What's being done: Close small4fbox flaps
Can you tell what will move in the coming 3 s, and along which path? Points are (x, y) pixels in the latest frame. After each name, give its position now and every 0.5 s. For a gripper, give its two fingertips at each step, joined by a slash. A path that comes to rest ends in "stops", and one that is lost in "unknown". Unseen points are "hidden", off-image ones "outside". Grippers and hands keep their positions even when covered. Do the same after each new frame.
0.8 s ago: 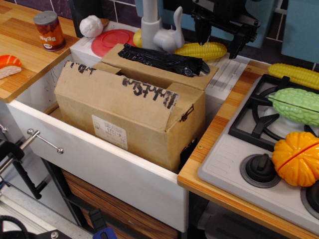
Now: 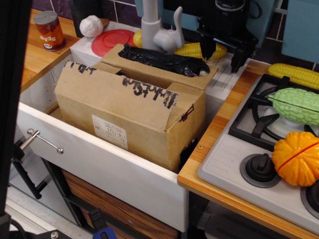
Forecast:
small cardboard box: (137, 103) (137, 104) (136, 104) (135, 105) (134, 107) (133, 110) (132, 112)
black robot gripper: (206, 60)/(234, 73) (202, 67)/(230, 80) (200, 73)/(230, 87) (193, 77)/(224, 90) (182, 85)/(215, 96) (172, 92)/(206, 102) (166, 96)/(200, 106)

